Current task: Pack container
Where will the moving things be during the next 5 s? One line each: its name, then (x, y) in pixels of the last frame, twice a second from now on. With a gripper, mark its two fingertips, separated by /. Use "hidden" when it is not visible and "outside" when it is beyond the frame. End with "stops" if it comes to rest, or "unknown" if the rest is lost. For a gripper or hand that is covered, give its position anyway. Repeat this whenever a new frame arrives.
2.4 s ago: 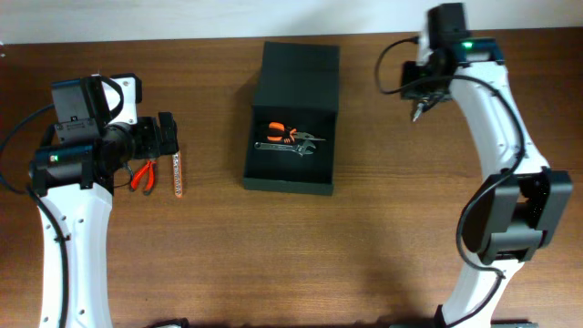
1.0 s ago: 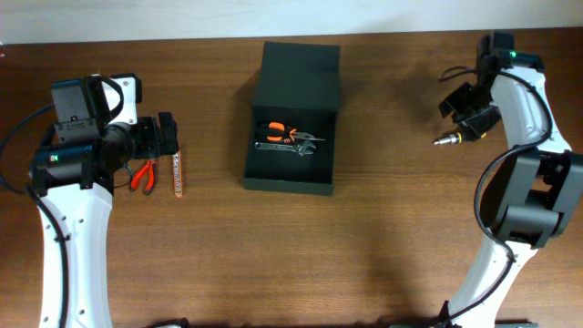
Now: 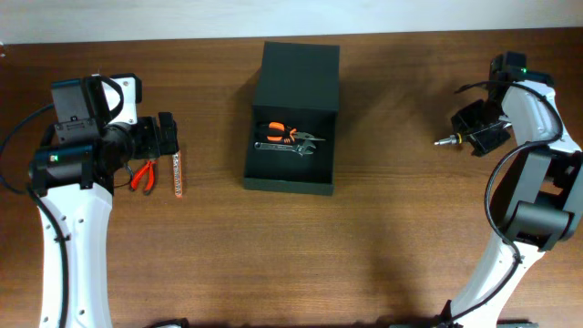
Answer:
yellow and black screwdriver: (460, 138) (461, 141) (462, 143) (462, 142) (463, 140) (462, 140) (456, 137) (448, 131) (430, 122) (388, 98) (329, 104)
robot's right gripper: (458, 132)/(472, 152) (454, 136)/(467, 155) (455, 140)/(464, 152) (456, 140)/(464, 149) (457, 141)/(463, 146) (456, 142)/(462, 145) (447, 138)/(451, 141) (439, 136)/(443, 138) (425, 126)/(429, 127) (385, 98)/(389, 98) (323, 111)/(327, 108)

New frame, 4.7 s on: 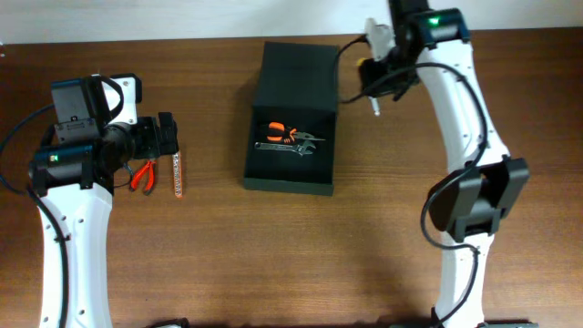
yellow and black screwdriver: (369, 87) (302, 116) (302, 139) (296, 174) (289, 167) (291, 169) (291, 165) stops
robot's left gripper: (124, 133)/(174, 128) (124, 133)/(174, 128) (124, 133)/(174, 128) (124, 133)/(174, 128) (124, 133)/(174, 128) (124, 133)/(174, 128) (124, 133)/(174, 128) (124, 133)/(174, 128) (124, 133)/(174, 128) (130, 136)/(179, 131) (106, 156)/(156, 148)
robot's right gripper: (364, 91)/(368, 90) (301, 122)/(305, 118) (302, 148)/(304, 144) (299, 182)/(300, 178) (290, 173)/(290, 168) (293, 176)/(296, 164) (297, 172)/(306, 147) (292, 156)/(304, 126) (286, 134)/(311, 103) (399, 71)/(442, 74) (426, 71)/(467, 81)

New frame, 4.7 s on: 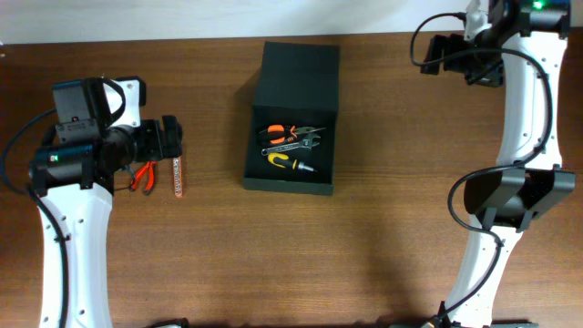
robot's left gripper: (131, 136)/(180, 131) (108, 176)/(153, 169) (116, 171)/(153, 171) (124, 163)/(161, 167) (137, 165)/(164, 169) (140, 164)/(161, 168) (139, 163)/(162, 167) (143, 168)/(168, 172) (144, 169)/(167, 172) (150, 168)/(161, 171) (151, 167)/(159, 169)
robot's right gripper: (422, 70)/(464, 78) (424, 76)/(465, 86) (424, 79)/(465, 89) (424, 80)/(465, 91) (424, 82)/(465, 93) (424, 82)/(465, 93) (424, 83)/(465, 93) (423, 86)/(465, 97) stops

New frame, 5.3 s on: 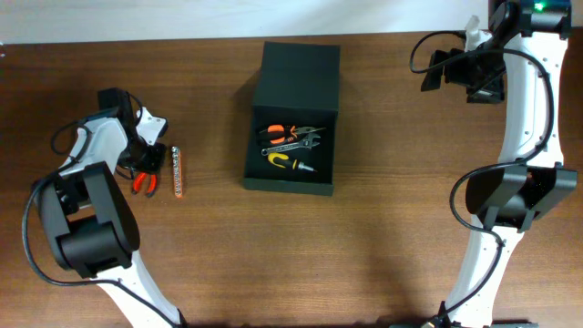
small red cutting pliers: (147, 176) (142, 169) (143, 162) (174, 139) (229, 128) (284, 148) (289, 152) (289, 163) (280, 169) (284, 174) (285, 176)
robot's left gripper: (150, 168)/(158, 169) (143, 157)/(150, 158) (145, 153)/(153, 155) (177, 125)/(184, 130) (234, 120)/(238, 128) (292, 144)/(292, 152) (308, 150)/(307, 158) (304, 159)/(304, 167) (290, 170)/(290, 177) (289, 164)/(288, 184) (286, 130)/(292, 151)

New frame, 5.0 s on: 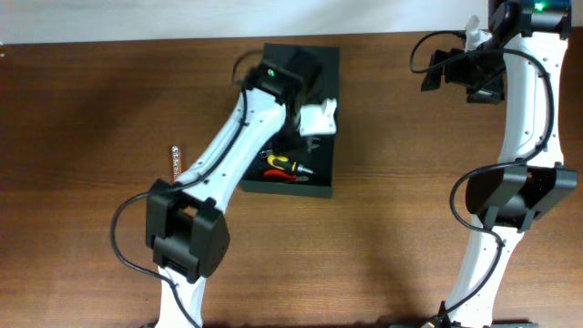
orange bit holder strip: (178, 171) hidden (178, 171) (178, 171) (178, 171) (178, 171) (178, 171) (178, 171) (178, 171) (168, 161) (161, 113)
robot's left gripper: (286, 130)/(292, 151) (221, 92)/(241, 105) (166, 107)/(187, 105) (185, 160)/(202, 155) (171, 163)/(192, 159) (160, 157)/(181, 153) (165, 164)/(185, 160) (168, 169)/(188, 165) (176, 168)/(181, 167) (166, 155)/(172, 154) (164, 103)/(170, 103)

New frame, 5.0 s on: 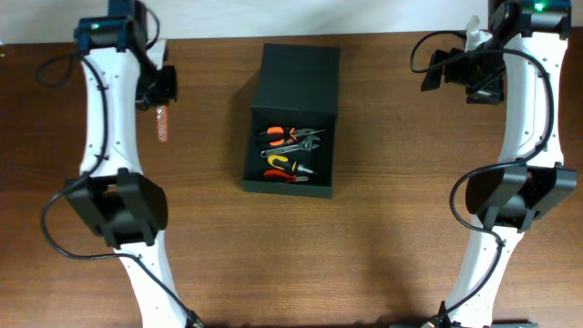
orange bit holder strip: (161, 113) (251, 109) (298, 131) (319, 149) (324, 157) (326, 162) (334, 164) stops
robot's left gripper: (164, 103)/(170, 103) (254, 101)/(260, 101) (303, 118)/(309, 119) (322, 143)/(328, 144) (325, 147)/(331, 147) (318, 153)/(334, 154) (319, 152)/(335, 153) (296, 112)/(320, 113) (223, 60)/(224, 60) (249, 71)/(249, 71) (256, 98)/(256, 98)
robot's right gripper: (423, 88)/(464, 99) (423, 88)/(464, 99) (423, 88)/(464, 99) (423, 88)/(464, 99) (423, 88)/(464, 99) (423, 88)/(464, 99) (423, 88)/(464, 99) (423, 86)/(464, 98) (427, 76)/(430, 78) (395, 77)/(395, 77) (363, 104)/(363, 104)

